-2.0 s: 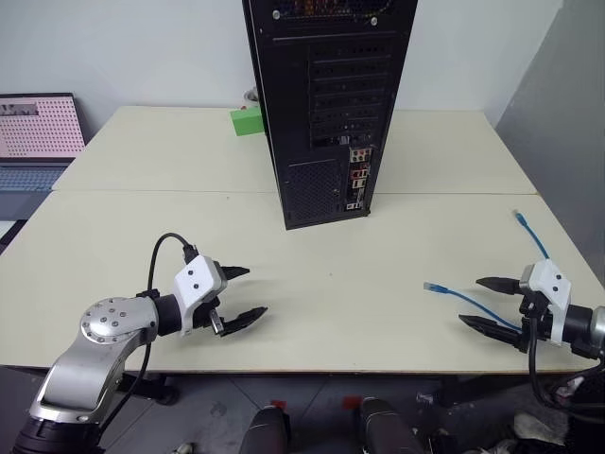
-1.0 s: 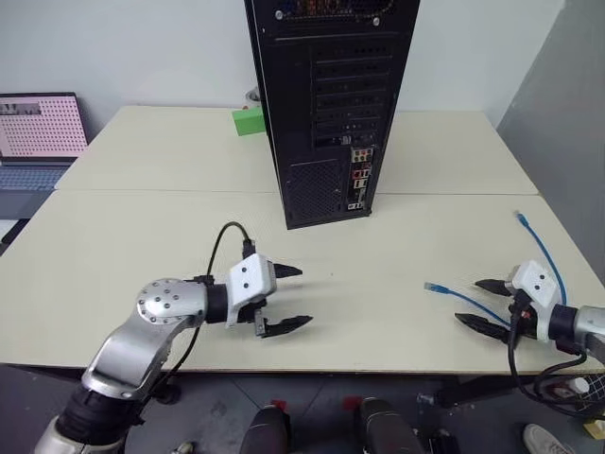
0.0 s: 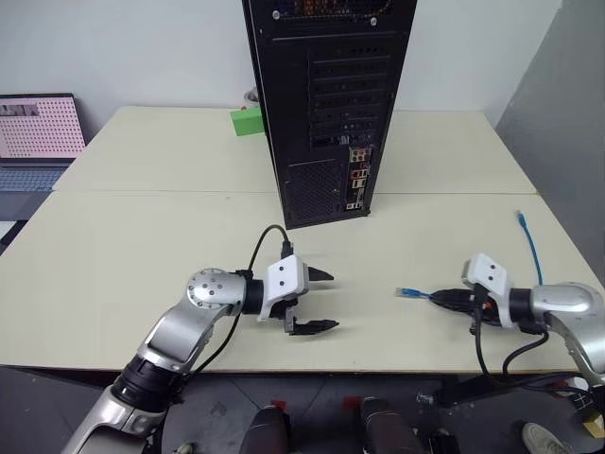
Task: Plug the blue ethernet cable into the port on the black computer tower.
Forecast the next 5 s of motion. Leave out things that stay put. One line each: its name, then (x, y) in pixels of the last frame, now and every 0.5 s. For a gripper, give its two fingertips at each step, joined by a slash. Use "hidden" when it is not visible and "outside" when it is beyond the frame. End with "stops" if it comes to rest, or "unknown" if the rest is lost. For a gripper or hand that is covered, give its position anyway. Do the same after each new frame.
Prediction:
blue ethernet cable: (486, 285) (458, 282) (448, 283) (445, 283) (443, 287) (442, 287) (441, 284) (441, 282) (441, 266) (438, 252) (436, 243)
left gripper: (335, 278)/(339, 323) (347, 273)/(352, 315) (353, 284)/(354, 301) (350, 286)/(352, 294) (352, 284)/(348, 296) (348, 275)/(344, 290) (335, 262)/(336, 283) (322, 250)/(328, 276) (312, 224)/(329, 249) (307, 212)/(331, 232) (304, 205)/(334, 221)
right gripper: (430, 294)/(428, 299) (387, 288)/(386, 293) (375, 289)/(375, 295) (375, 288)/(373, 302) (371, 280)/(364, 306) (363, 276)/(357, 302) (364, 266)/(359, 283) (365, 256)/(362, 265) (365, 219)/(363, 224) (365, 194)/(361, 199) (363, 177)/(358, 181)

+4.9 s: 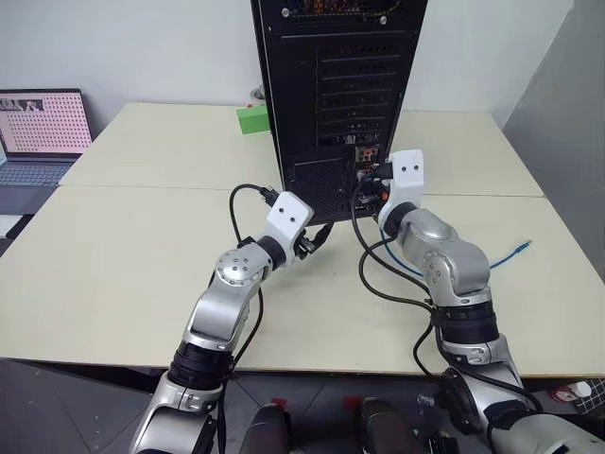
blue ethernet cable: (436, 243) (435, 241) (436, 241) (437, 242) (436, 242) (435, 241) (434, 240) (432, 239) (430, 238) (428, 236) (425, 235)

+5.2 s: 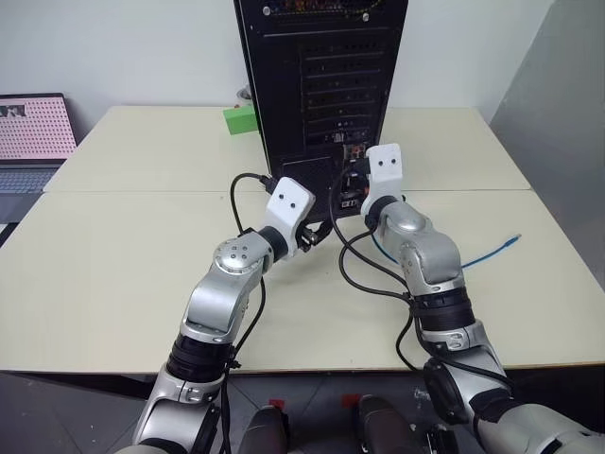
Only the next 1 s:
left gripper: (307, 196)/(337, 214) (294, 198)/(324, 217) (277, 205)/(307, 228)
right gripper: (354, 171)/(349, 176) (371, 172)/(350, 183) (393, 171)/(352, 194)

